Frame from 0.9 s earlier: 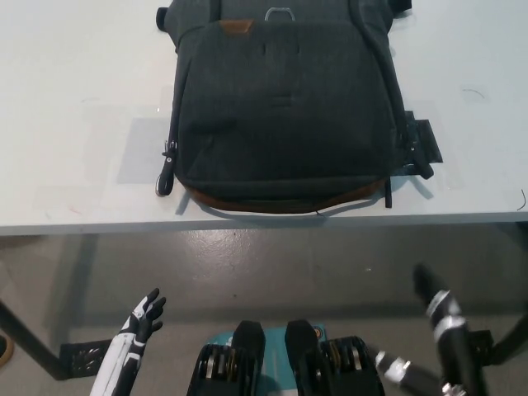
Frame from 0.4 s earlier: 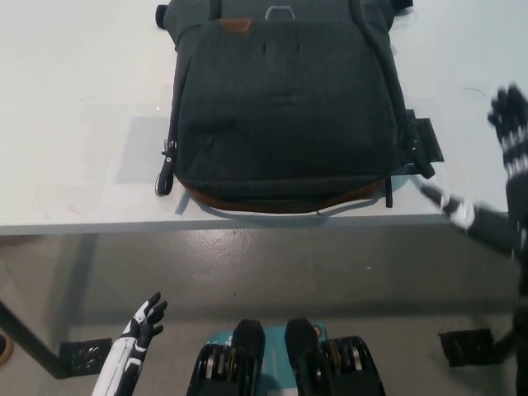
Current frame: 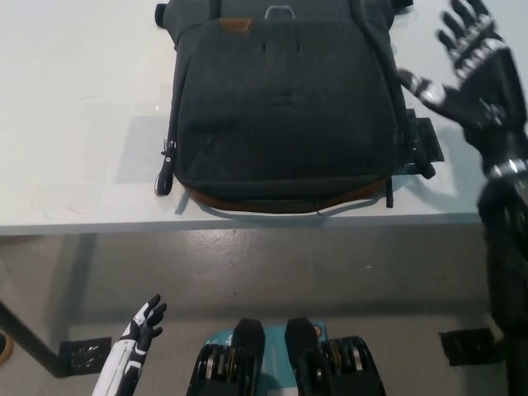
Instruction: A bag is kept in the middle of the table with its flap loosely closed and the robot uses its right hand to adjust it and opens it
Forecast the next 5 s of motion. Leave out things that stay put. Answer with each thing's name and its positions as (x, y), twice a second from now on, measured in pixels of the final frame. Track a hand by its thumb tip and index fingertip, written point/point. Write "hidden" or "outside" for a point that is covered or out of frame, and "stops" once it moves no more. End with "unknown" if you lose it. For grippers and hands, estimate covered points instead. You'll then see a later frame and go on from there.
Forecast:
dark grey backpack: (285, 99) (284, 98) (280, 98) (278, 99) (259, 100) (262, 102) (268, 103) (278, 108) (285, 137) (286, 189) (292, 191)
left hand: (162, 330)/(165, 305) (161, 336)/(166, 312) (161, 336)/(166, 312) (162, 334)/(166, 310) (162, 329)/(167, 305) (162, 327)/(167, 302) (163, 324)/(168, 300) (163, 324)/(168, 299) (162, 316)/(168, 292) (163, 297)/(167, 273) (163, 287)/(169, 264)
right hand: (399, 73)/(439, 34) (346, 55)/(372, 23) (341, 57)/(363, 24) (338, 62)/(356, 27) (314, 70)/(334, 32) (304, 66)/(309, 48) (329, 80)/(331, 55) (357, 123)/(358, 95) (373, 226)/(371, 184) (334, 353)/(346, 279) (337, 379)/(346, 290)

